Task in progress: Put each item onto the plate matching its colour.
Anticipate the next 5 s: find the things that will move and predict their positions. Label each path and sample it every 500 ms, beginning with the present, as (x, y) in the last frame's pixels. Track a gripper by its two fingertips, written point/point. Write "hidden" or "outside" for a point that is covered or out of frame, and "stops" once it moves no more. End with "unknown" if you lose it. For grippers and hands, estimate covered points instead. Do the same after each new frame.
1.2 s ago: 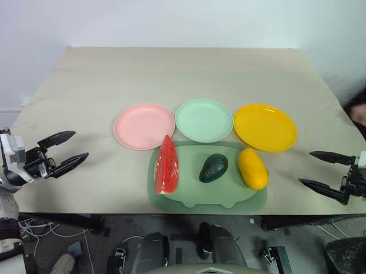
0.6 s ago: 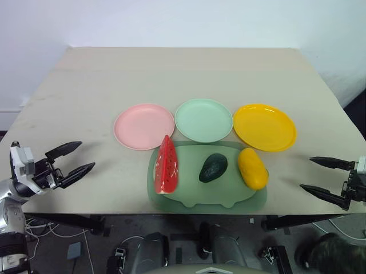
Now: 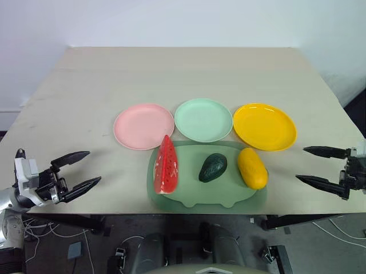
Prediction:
yellow mango: (253, 168) (253, 168) (252, 161) (254, 144) (259, 121) (259, 125) stops
dark green avocado: (213, 168) (213, 168) (213, 168) (213, 168) (212, 168) (210, 167) (210, 167) (209, 167) (208, 155) (203, 127) (204, 117)
left gripper: (90, 152)/(101, 178) (99, 155)/(109, 179) (102, 155)/(113, 179) (106, 154)/(116, 178) (107, 152)/(118, 176) (109, 150)/(120, 174) (112, 151)/(122, 176) (114, 153)/(125, 178) (116, 152)/(127, 178) stops
right gripper: (303, 148)/(296, 176) (264, 152)/(251, 169) (260, 149)/(242, 163) (262, 136)/(241, 151) (262, 109)/(244, 125) (240, 108)/(233, 131) (223, 128)/(222, 152) (206, 148)/(212, 173) (198, 145)/(204, 168) (195, 117)/(196, 136) (200, 104)/(194, 122)

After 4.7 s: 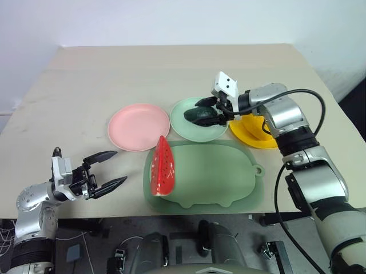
dark green avocado: (201, 115) (206, 118) (212, 118) stops
red watermelon slice: (162, 168) (162, 168) (166, 167) (166, 167) (166, 167) (163, 165) (169, 159) (161, 122) (147, 120) (146, 125) (144, 126)
left gripper: (117, 151)/(128, 176) (118, 150)/(128, 175) (128, 124)/(129, 155) (152, 142)/(140, 166) (177, 159)/(152, 176) (177, 166)/(151, 180) (182, 156)/(164, 175) (163, 115)/(165, 142) (150, 114)/(151, 138) (150, 114)/(148, 136) (116, 110)/(121, 133)
right gripper: (195, 104)/(193, 123) (203, 104)/(195, 122) (246, 115)/(237, 136) (269, 143)/(254, 164) (293, 170)/(272, 192) (289, 180)/(269, 204) (283, 177)/(266, 204) (275, 170)/(260, 197) (268, 169)/(256, 197) (262, 169)/(251, 198) (274, 163)/(261, 189)

